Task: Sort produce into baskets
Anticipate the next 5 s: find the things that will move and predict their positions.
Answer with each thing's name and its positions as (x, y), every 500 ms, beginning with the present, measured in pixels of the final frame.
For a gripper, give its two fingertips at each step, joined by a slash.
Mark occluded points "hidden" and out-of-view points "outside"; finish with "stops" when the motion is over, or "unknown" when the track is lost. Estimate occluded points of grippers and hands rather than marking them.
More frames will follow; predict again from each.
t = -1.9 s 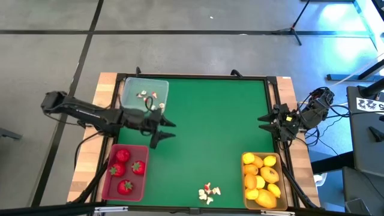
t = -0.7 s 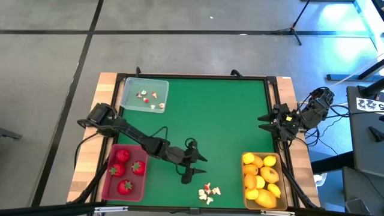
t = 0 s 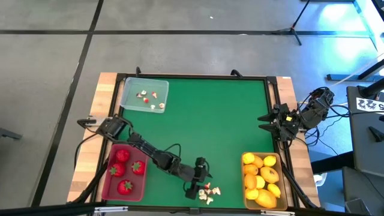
red-capped toy mushroom: (207, 187) (210, 184) (214, 182) stops
robot's left gripper: (212, 179)/(209, 189) (210, 180)/(207, 190) (217, 175)/(214, 185) (217, 178)/(214, 188) (218, 178)/(215, 187) (217, 179)/(215, 186) (219, 179)/(217, 184) (217, 176)/(214, 182) (218, 176)/(214, 186) stops

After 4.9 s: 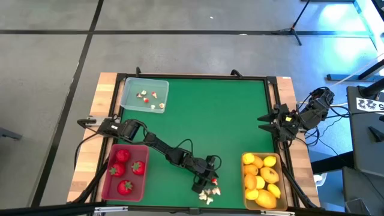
red-capped toy mushroom: (215, 181) (214, 169) (213, 157) (197, 129) (171, 91) (161, 86) (156, 90) (159, 93) (163, 95) stops
robot's left gripper: (218, 179)/(215, 186) (218, 179)/(216, 184) (220, 166)/(219, 171) (206, 130)/(205, 134) (175, 88)/(177, 93) (153, 82)/(156, 85) (154, 87)/(157, 90) (154, 92)/(158, 96) (168, 103)/(170, 110) (179, 138)/(177, 148) (187, 161)/(184, 171)

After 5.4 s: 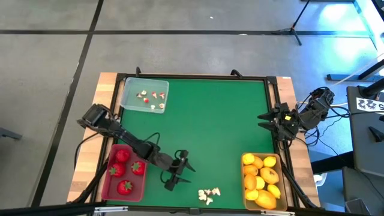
white toy mushroom: (202, 193) (202, 193) (202, 193) (202, 193) (201, 192) (201, 186) (202, 172) (203, 157) (186, 116) (157, 89) hidden
robot's left gripper: (195, 172)/(191, 182) (200, 182)/(194, 191) (204, 186)/(198, 195) (205, 188)/(199, 196) (206, 190)/(200, 198) (205, 191)/(201, 196) (208, 182)/(206, 187) (207, 157)/(204, 162) (189, 116)/(188, 121) (158, 87)/(161, 91) (150, 89)/(156, 94)

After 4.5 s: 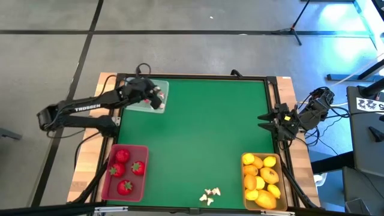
white toy mushroom: (157, 89) hidden (149, 103) stops
robot's left gripper: (158, 87)/(161, 91) (150, 89)/(156, 94) (172, 113)/(173, 121) (180, 141)/(178, 151) (200, 161)/(196, 172) (211, 179)/(206, 189) (211, 183)/(205, 192) (211, 183)/(205, 192) (212, 185)/(207, 194) (212, 190)/(207, 199) (213, 189)/(208, 198)

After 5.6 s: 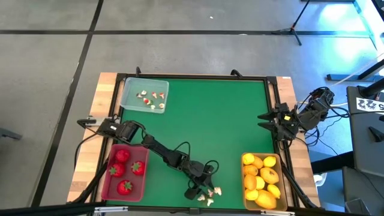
pinkish toy mushroom: (211, 193) (211, 193) (211, 190) (207, 177) (193, 150) (170, 115) (151, 93) hidden hidden hidden hidden
robot's left gripper: (214, 190)/(209, 197) (214, 191)/(209, 198) (214, 191)/(211, 195) (214, 183)/(212, 187) (199, 154)/(197, 157) (167, 104)/(168, 107) (149, 91)/(151, 93) (151, 95)/(153, 97) (148, 94)/(151, 96) (152, 98)/(155, 101) (153, 97)/(159, 103)

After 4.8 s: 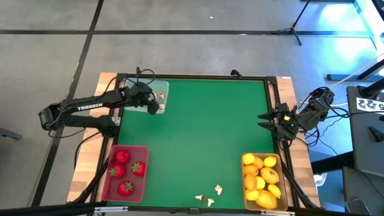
robot's left gripper: (151, 98)/(157, 103) (168, 100)/(172, 106) (182, 121)/(182, 130) (196, 149)/(194, 160) (215, 169)/(212, 180) (220, 177)/(217, 188) (223, 184)/(219, 194) (221, 184)/(218, 194) (221, 185)/(218, 193) (220, 186)/(219, 190) (220, 187)/(219, 189)

